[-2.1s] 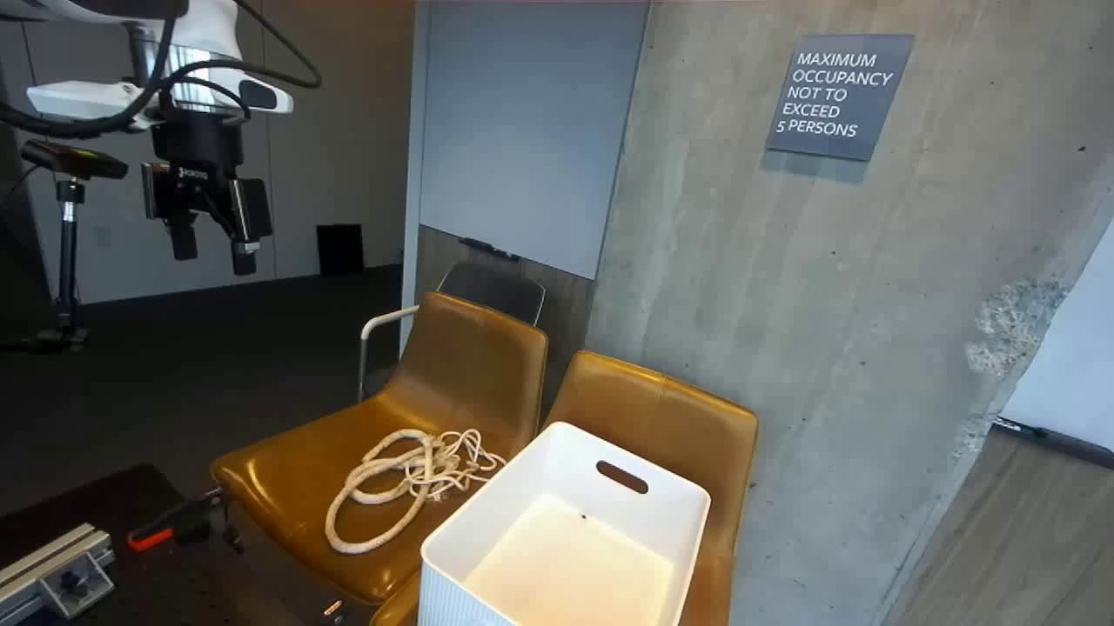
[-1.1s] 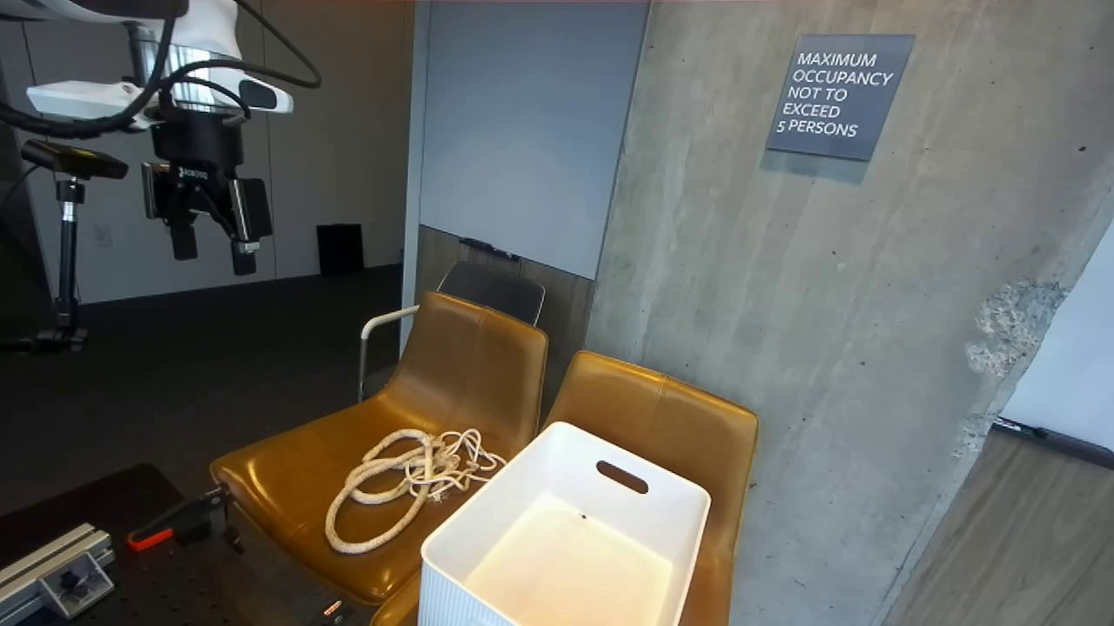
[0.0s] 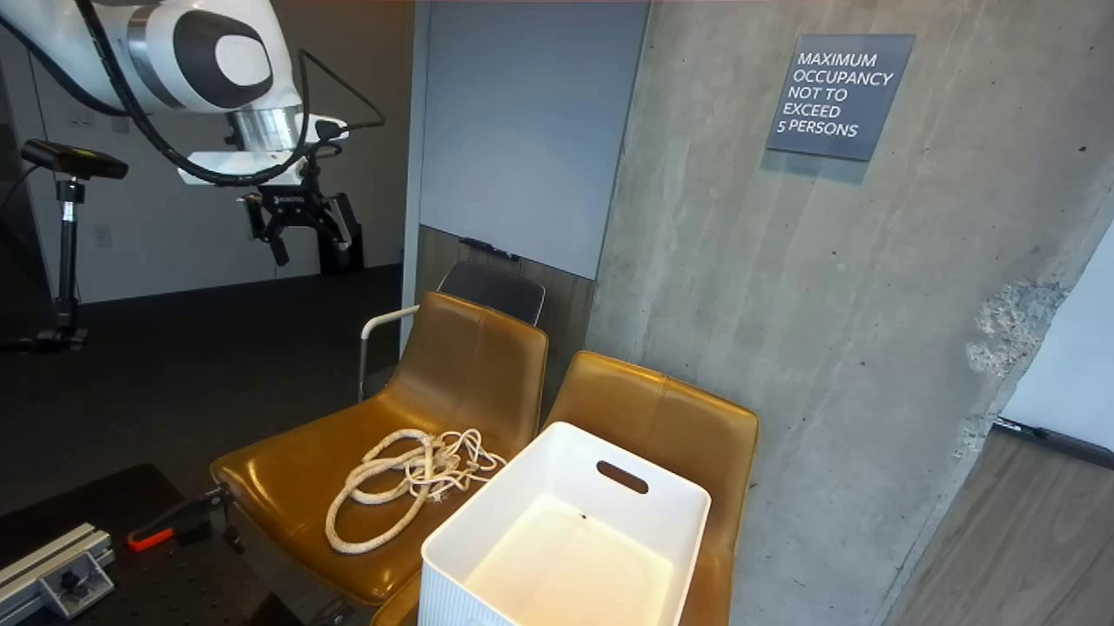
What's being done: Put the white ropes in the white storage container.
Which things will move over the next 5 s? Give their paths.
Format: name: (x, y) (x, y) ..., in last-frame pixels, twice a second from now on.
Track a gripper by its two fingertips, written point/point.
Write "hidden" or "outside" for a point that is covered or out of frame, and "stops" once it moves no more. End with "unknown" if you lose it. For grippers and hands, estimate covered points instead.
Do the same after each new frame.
bundle of white ropes: (411, 482) (411, 482) (411, 482) (411, 482) (411, 482) (415, 483) (421, 485) (421, 467) (416, 429) (420, 376) (442, 295)
gripper: (344, 263)/(289, 263) (420, 299)/(371, 300) (460, 368)/(414, 369) (455, 434)/(410, 433) (453, 458)/(410, 457) (460, 471)/(421, 471) (465, 481)/(450, 481) (456, 461)/(456, 461) (433, 382)/(433, 382) (441, 286)/(441, 286) (465, 172)/(465, 172)

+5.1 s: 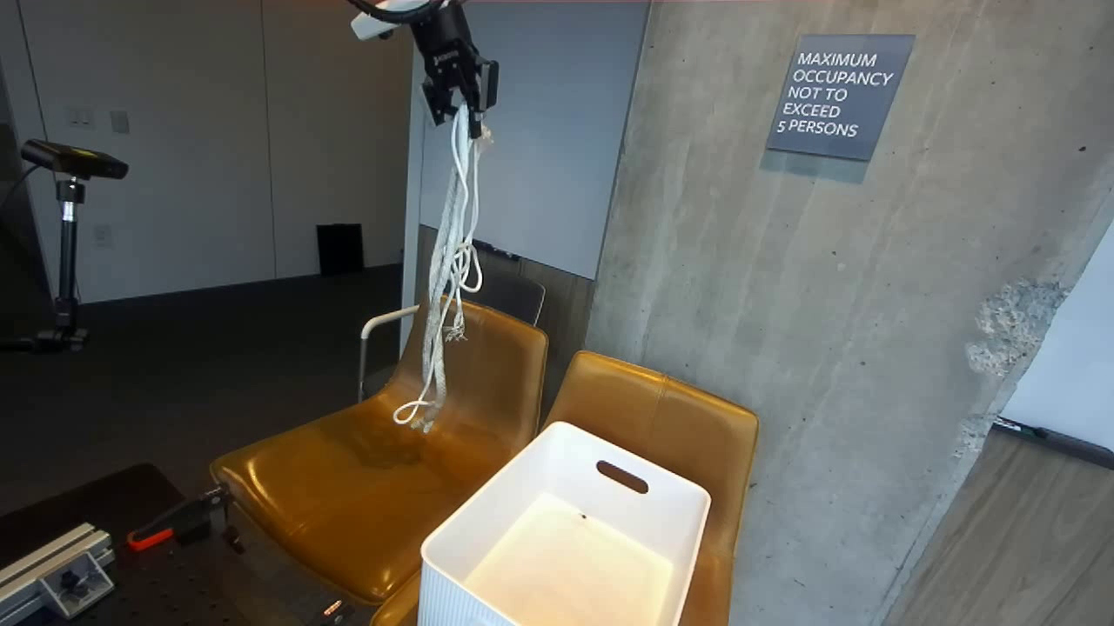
bundle of white ropes: (447, 273) (518, 229) (567, 279) (615, 335) (625, 442) (583, 526) (555, 549) (550, 555) (550, 561) stops
gripper: (480, 141)/(480, 141) (559, 22)/(559, 22) outside (686, 131)/(686, 131) (683, 317)/(683, 317) (623, 462)/(623, 462) (572, 462)/(572, 462) (532, 471)/(522, 468) (579, 416)/(538, 407) (579, 402)/(523, 391) (579, 402)/(523, 391)

